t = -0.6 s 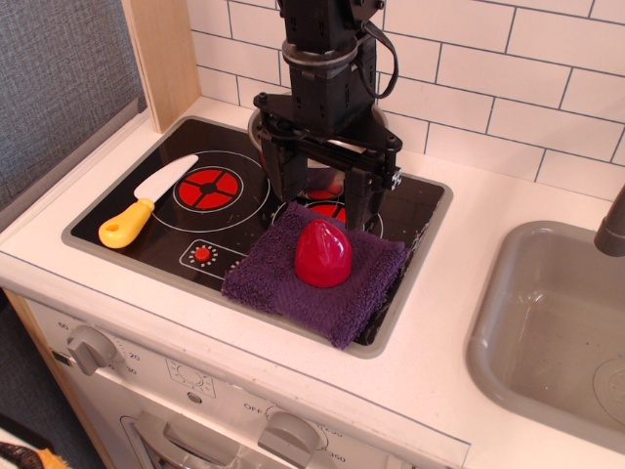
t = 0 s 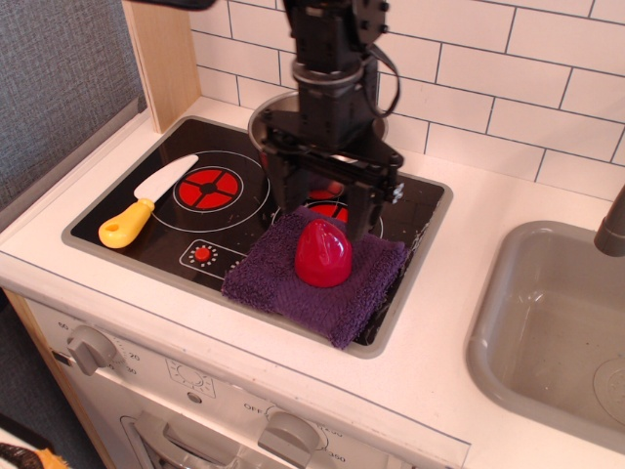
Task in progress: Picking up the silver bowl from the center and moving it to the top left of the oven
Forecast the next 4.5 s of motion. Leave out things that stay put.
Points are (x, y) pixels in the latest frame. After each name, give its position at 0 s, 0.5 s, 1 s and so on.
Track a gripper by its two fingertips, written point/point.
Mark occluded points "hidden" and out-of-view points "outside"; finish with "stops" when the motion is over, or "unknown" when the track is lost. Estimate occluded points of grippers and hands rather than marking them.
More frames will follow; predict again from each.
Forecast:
silver bowl: (317, 144) (317, 144) (317, 144) (311, 144) (300, 146) (268, 135) (236, 125) (211, 117) (215, 122) (215, 122)
black robot gripper: (291, 212)/(358, 239) (309, 188)/(371, 210) (326, 163)/(384, 180) (341, 171)/(372, 185) (347, 170)/(358, 177) (314, 158)/(325, 164) (280, 146)/(292, 151) (254, 134)/(270, 140) (252, 123)/(294, 135) (252, 117)/(310, 135)

